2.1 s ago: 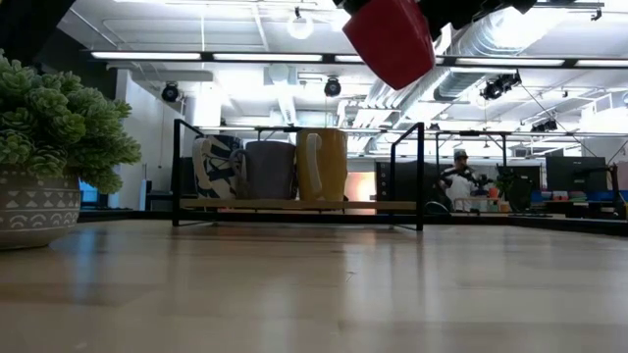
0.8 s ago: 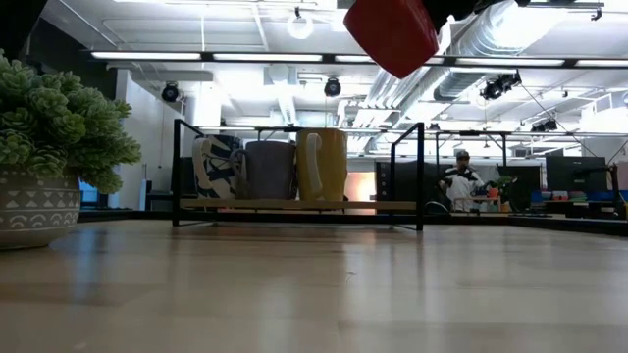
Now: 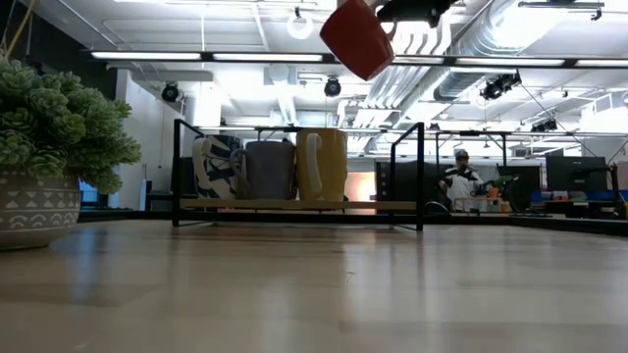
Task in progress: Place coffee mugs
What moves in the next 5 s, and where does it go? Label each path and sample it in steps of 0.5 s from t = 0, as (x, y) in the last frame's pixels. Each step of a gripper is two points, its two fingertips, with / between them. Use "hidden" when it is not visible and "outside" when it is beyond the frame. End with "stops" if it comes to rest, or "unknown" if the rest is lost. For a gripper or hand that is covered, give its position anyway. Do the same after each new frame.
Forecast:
red and white mug: (358, 38) (352, 57) (372, 67) (367, 93) (359, 117) (341, 130) (323, 143) (307, 158) (287, 178) (262, 182) (249, 182)
right gripper: (377, 15)/(382, 12) (367, 31)/(373, 28) (383, 41)/(391, 40) (376, 69)/(385, 68) (368, 93)/(378, 92) (354, 104)/(362, 101) (339, 114)/(347, 110) (326, 129)/(333, 124) (305, 150)/(312, 145) (282, 156)/(289, 151) (271, 158)/(278, 153)

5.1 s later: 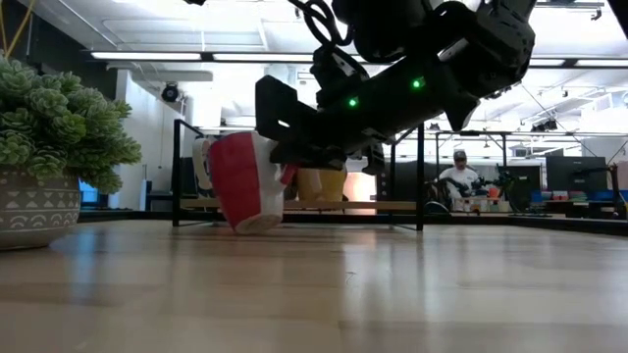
red and white mug: (247, 182) (237, 179) (227, 176) (223, 182) (221, 185) stops
right gripper: (270, 159)/(277, 153) (260, 158)/(266, 152) (250, 156)/(256, 151) (247, 163)/(253, 158) (245, 177)/(251, 173) (240, 168)/(249, 163) (241, 80)/(253, 86) (269, 11)/(282, 17) (292, 1)/(300, 2) (298, 8)/(306, 5) (255, 22)/(263, 29)

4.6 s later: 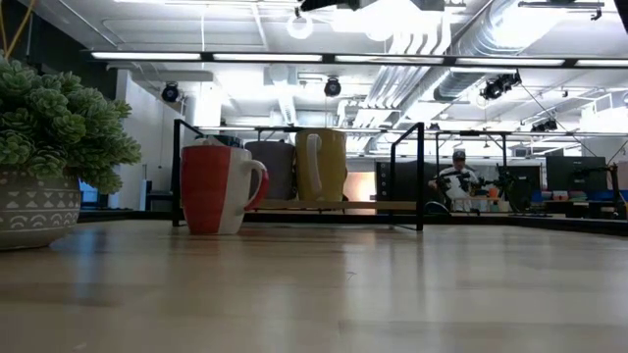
red and white mug: (219, 189) (219, 189) (219, 189) (219, 189) (219, 189) (220, 190) (222, 190) (223, 190) (256, 136) (295, 69) (372, 72)
right gripper: (299, 9)/(307, 6) (243, 25)/(252, 35) (220, 47)/(233, 59) (211, 76)/(224, 88) (202, 105)/(216, 117) (199, 125)/(212, 133) (198, 144)/(210, 147) (197, 162)/(208, 160) (230, 113)/(241, 110) (272, 46)/(283, 43) (348, 59)/(358, 55)

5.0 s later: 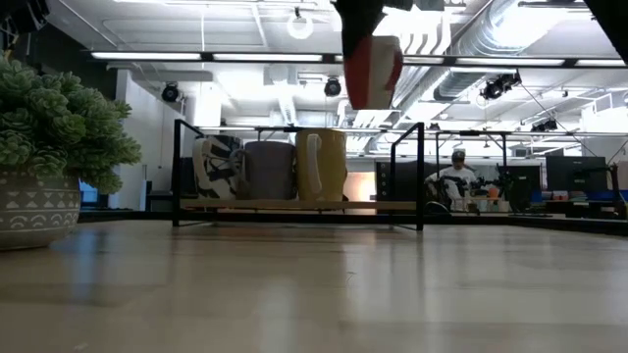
red and white mug: (372, 72) (375, 91) (369, 126) (382, 139) (389, 147) (387, 155) (384, 164) (382, 168) stops
right gripper: (348, 59)/(358, 55) (352, 81)/(362, 77) (348, 119)/(358, 115) (362, 130)/(371, 126) (367, 133)/(376, 130) (365, 140)/(374, 138) (362, 149)/(371, 146) (359, 153)/(369, 150) stops

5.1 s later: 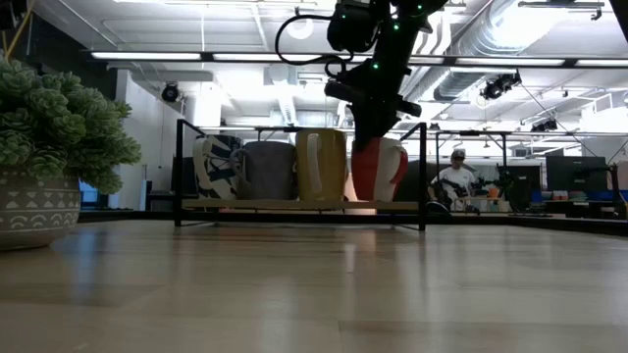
right gripper: (357, 152)/(371, 152) (357, 152)/(371, 152) (358, 120)/(370, 122) (410, 68)/(421, 75) (452, 27)/(461, 37) outside outside outside (476, 11)/(487, 5) outside outside

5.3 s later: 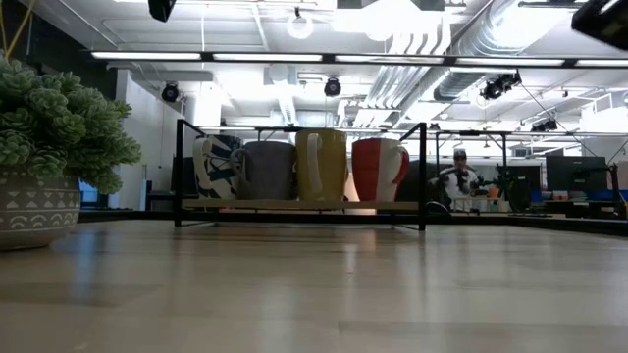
green mug: hidden hidden hidden hidden (624, 108) (496, 129) (421, 145) (381, 158) (388, 170) (407, 180) (426, 191)
right gripper: outside outside outside outside outside (471, 103)/(481, 98) (442, 115)/(450, 111) (393, 136)/(398, 132) (387, 150)/(388, 147) (392, 162)/(389, 160) (396, 174)/(390, 174)

